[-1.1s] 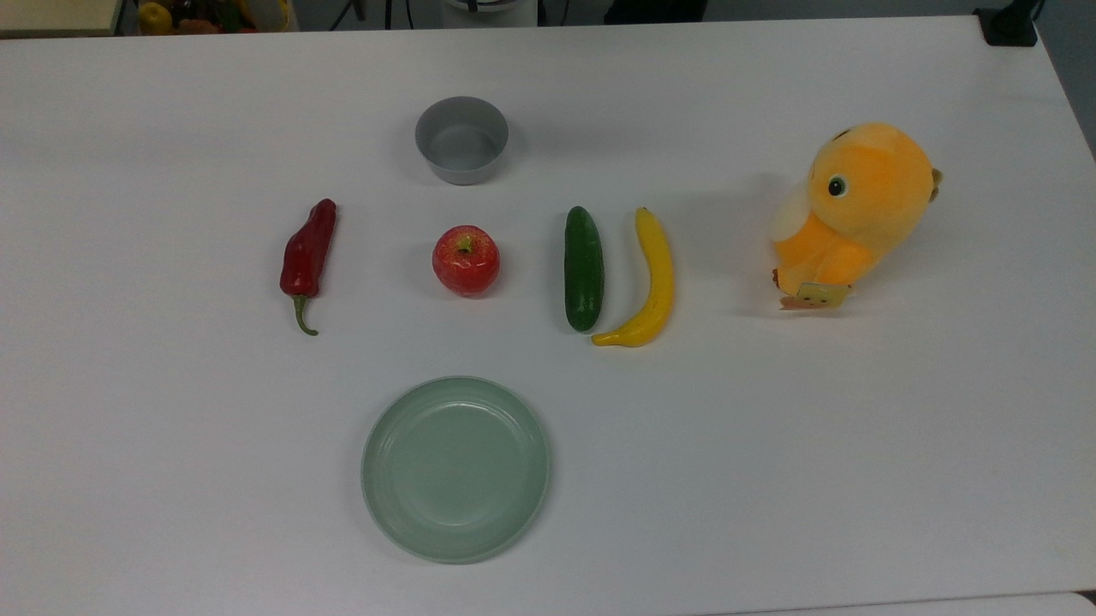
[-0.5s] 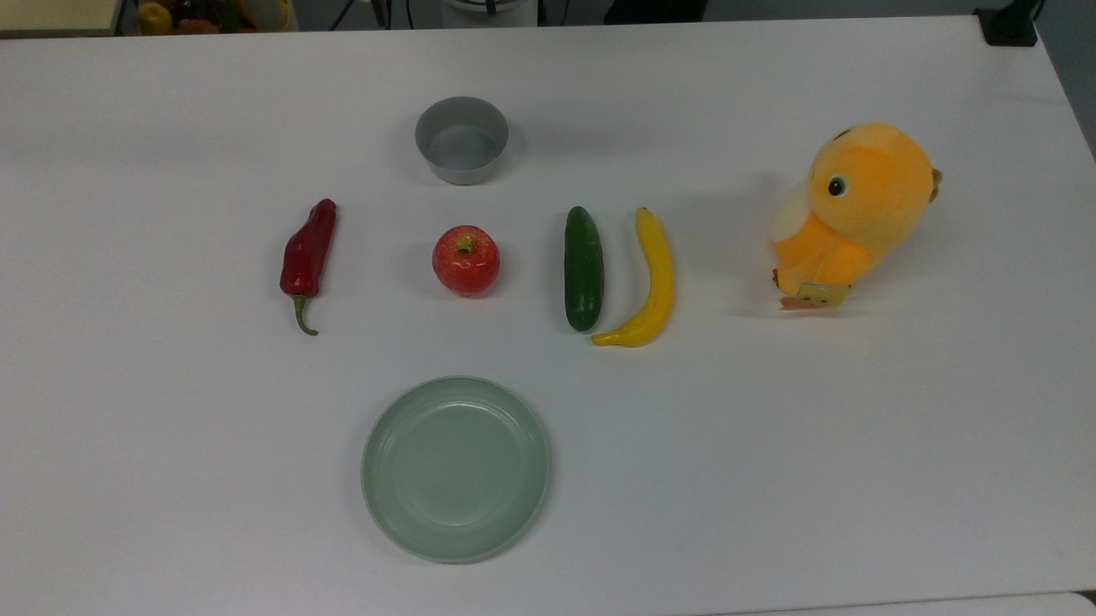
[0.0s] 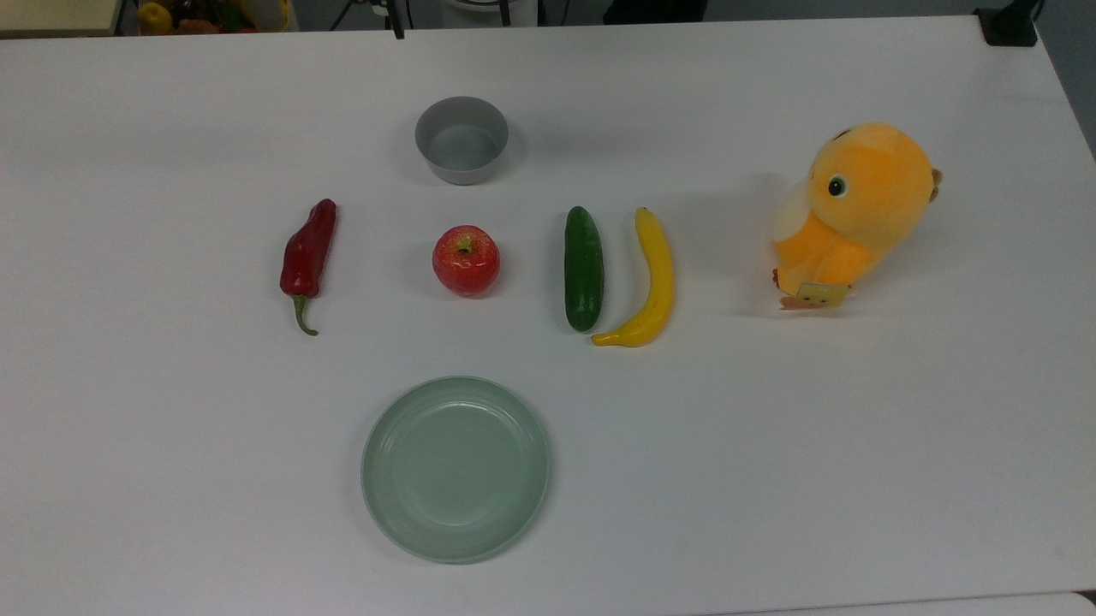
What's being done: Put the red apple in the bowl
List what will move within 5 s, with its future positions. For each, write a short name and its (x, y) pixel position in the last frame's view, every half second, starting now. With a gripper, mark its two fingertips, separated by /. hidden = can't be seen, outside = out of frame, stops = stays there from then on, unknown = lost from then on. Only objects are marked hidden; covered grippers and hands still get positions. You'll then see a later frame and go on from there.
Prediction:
red apple: (466, 260) (466, 260) (466, 260) (466, 260) (464, 261) (459, 264) (457, 257) (450, 194) (454, 83) (469, 78) (472, 114)
gripper: (404, 34)/(500, 22) (412, 116)/(505, 103) (432, 198)/(515, 185) (426, 232)/(503, 220) (422, 251)/(495, 240) (427, 256)/(490, 245) (430, 257)/(485, 248) (414, 190)/(477, 182) (418, 67)/(482, 58) (440, 67)/(497, 58) (447, 116)/(499, 107)

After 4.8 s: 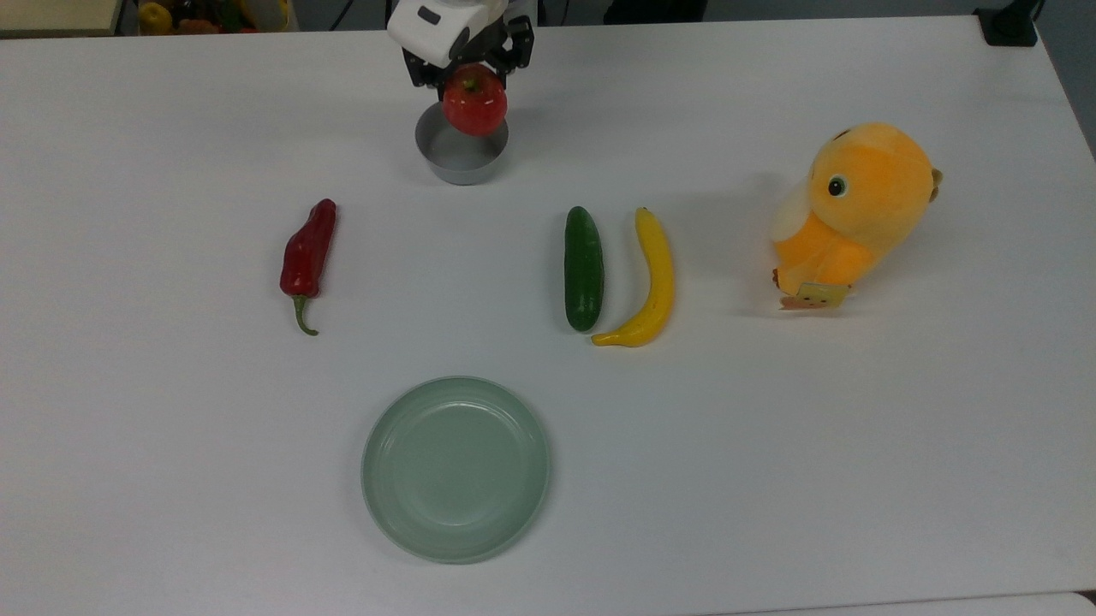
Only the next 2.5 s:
red apple: (474, 101) (469, 130) stops
gripper: (445, 95)/(499, 86) (444, 126)/(495, 118) (432, 127)/(493, 118) (416, 109)/(488, 100) (407, 29)/(496, 18) (404, 14)/(499, 8)

